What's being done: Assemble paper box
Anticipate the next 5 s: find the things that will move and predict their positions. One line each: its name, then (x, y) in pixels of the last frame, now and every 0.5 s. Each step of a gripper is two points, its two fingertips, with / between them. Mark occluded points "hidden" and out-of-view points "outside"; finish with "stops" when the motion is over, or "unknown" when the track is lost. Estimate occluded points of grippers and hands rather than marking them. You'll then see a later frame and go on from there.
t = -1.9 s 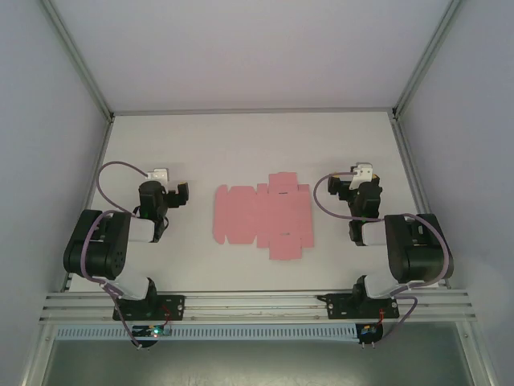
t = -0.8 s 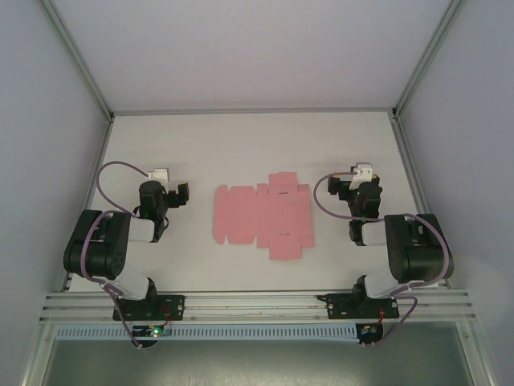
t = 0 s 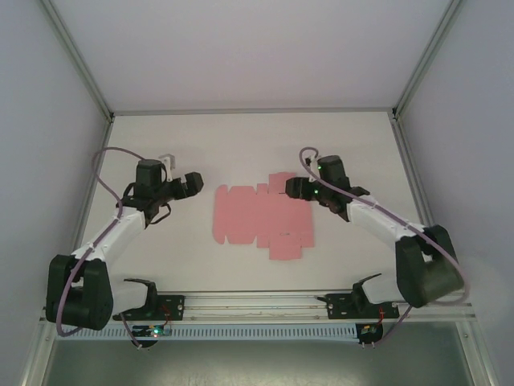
pink paper box: (266, 216) (267, 213) (267, 206) (266, 179) (260, 170) (254, 174) (257, 205) (259, 219) (258, 216) stops
robot's left gripper: (176, 184)/(200, 178) (215, 208)/(235, 203) (240, 207)/(241, 206) (237, 182)/(237, 182) (225, 184)/(226, 185) (190, 180)/(215, 182) (167, 156)/(198, 150) (204, 162)/(228, 162) (216, 172)/(236, 177) (220, 173)/(239, 181) (215, 178)/(238, 184)
robot's right gripper: (287, 183)/(302, 183) (285, 198)/(299, 201) (285, 196)/(299, 199) (306, 187)/(321, 186) (309, 187)/(310, 186) (297, 183)/(298, 183) (284, 193)/(284, 192) (283, 184)/(283, 183) (279, 180)/(280, 179) (278, 178)/(278, 177) (274, 181)/(274, 181)

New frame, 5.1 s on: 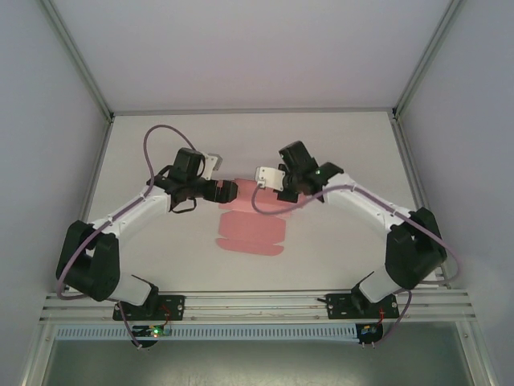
pink paper box: (257, 214) (256, 208) (256, 200) (247, 194) (244, 195) (246, 196) (249, 199) (250, 206) (250, 209) stops
robot's left gripper: (213, 185)/(236, 190) (195, 187)/(221, 187) (193, 192)/(218, 189) (195, 196)/(218, 192) (208, 179)/(222, 179) (219, 180)/(219, 180) (229, 183)/(230, 183) (241, 192)/(241, 193) (228, 188)/(246, 196) (165, 171)/(194, 165) (194, 170)/(215, 164)
robot's right gripper: (273, 183)/(273, 183) (274, 178)/(274, 177) (273, 175)/(273, 175) (272, 163)/(272, 163) (278, 174)/(278, 174) (280, 173)/(281, 173) (277, 176)/(277, 175) (274, 182)/(274, 181) stops

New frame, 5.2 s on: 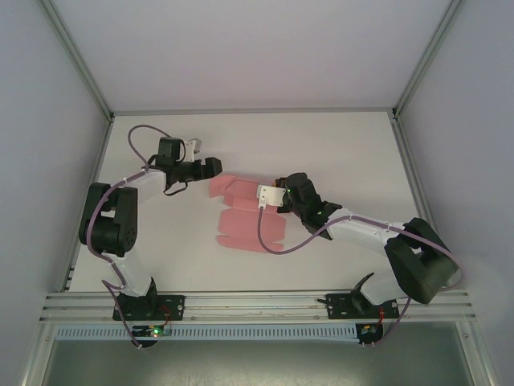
pink paper box: (251, 211) (258, 217) (260, 218) (263, 219) (263, 223) (259, 223) (258, 217) (257, 212) (255, 206) (252, 201) (250, 197)
robot's left gripper: (206, 170)/(223, 167) (224, 189)/(233, 189) (228, 200)/(236, 201) (235, 202)/(242, 204) (237, 206)/(245, 211) (238, 201)/(242, 204) (243, 188)/(246, 189) (241, 184)/(242, 185) (239, 184)/(240, 184) (235, 178)/(236, 178) (232, 175)/(233, 175)
robot's right gripper: (273, 182)/(273, 182) (274, 183)/(274, 182) (275, 187)/(276, 187) (276, 189)/(277, 189) (273, 196)/(273, 196) (274, 201)/(274, 200) (273, 199)/(273, 199) (270, 196)/(270, 195) (269, 194)/(269, 193) (267, 202)/(280, 174) (292, 158)/(323, 136)

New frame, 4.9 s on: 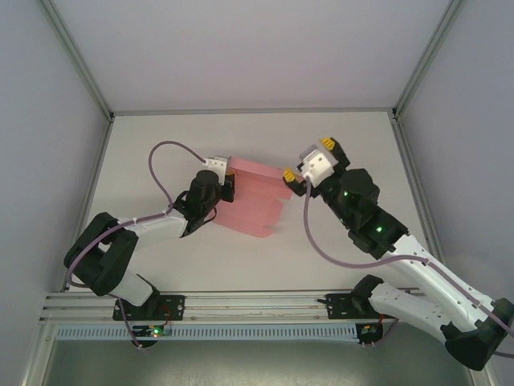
pink paper box: (250, 196) (249, 199) (251, 204) (254, 198) (256, 194) (257, 189) (257, 182) stops
robot's right gripper: (288, 165)/(318, 141) (285, 178)/(309, 157) (273, 190)/(292, 169) (271, 170)/(297, 154) (279, 166)/(308, 152) (296, 175)/(326, 165) (280, 174)/(303, 174) (282, 167)/(291, 168) (282, 165)/(282, 165) (267, 169)/(267, 169) (261, 169)/(265, 168)

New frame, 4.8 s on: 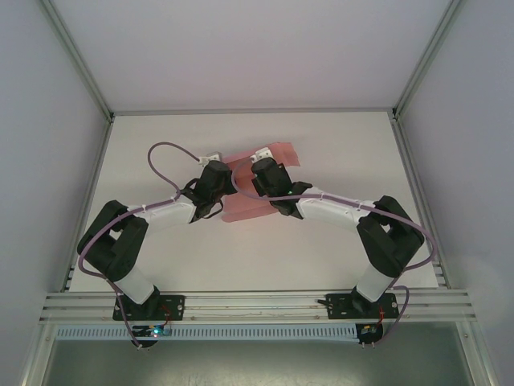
pink paper box: (255, 180) (260, 185) (262, 185) (263, 188) (258, 192) (253, 195) (251, 197) (253, 198) (261, 192) stops
robot's left gripper: (231, 177)/(232, 176) (236, 177)/(236, 177) (240, 176)/(241, 176) (244, 175)/(244, 175) (241, 178)/(242, 177) (238, 180)/(239, 180) (239, 179)/(240, 179) (240, 180)/(241, 180) (239, 181)/(240, 181) (241, 174)/(241, 173) (240, 178)/(241, 178)
robot's right gripper: (262, 169)/(263, 169) (274, 163)/(293, 156) (328, 153)/(345, 152) (302, 159)/(311, 157) (275, 182)/(281, 176) (274, 179)/(282, 173) (272, 181)/(279, 175) (269, 186)/(280, 176) (278, 169)/(279, 169) (287, 156)/(288, 156) (286, 162)/(288, 162)

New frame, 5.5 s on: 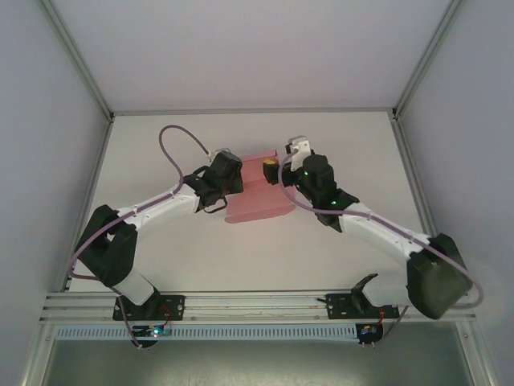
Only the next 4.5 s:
pink paper box: (257, 188) (250, 196) (245, 200) (240, 203) (236, 206) (236, 205) (242, 206) (254, 208) (255, 207) (254, 202)
robot's left gripper: (234, 179)/(235, 179) (240, 167)/(241, 168) (238, 181)/(238, 182) (255, 177)/(250, 191) (267, 145)/(279, 172) (207, 163)/(237, 174) (237, 183)/(238, 183) (256, 185)/(256, 188) (236, 179)/(237, 195) (228, 188)/(228, 188)
robot's right gripper: (267, 158)/(292, 150) (316, 159)/(346, 157) (352, 171)/(380, 178) (352, 175)/(381, 183) (329, 178)/(359, 181) (291, 170)/(315, 160) (290, 174)/(313, 164) (287, 190)/(306, 174) (278, 195)/(290, 179) (280, 186)/(281, 186)

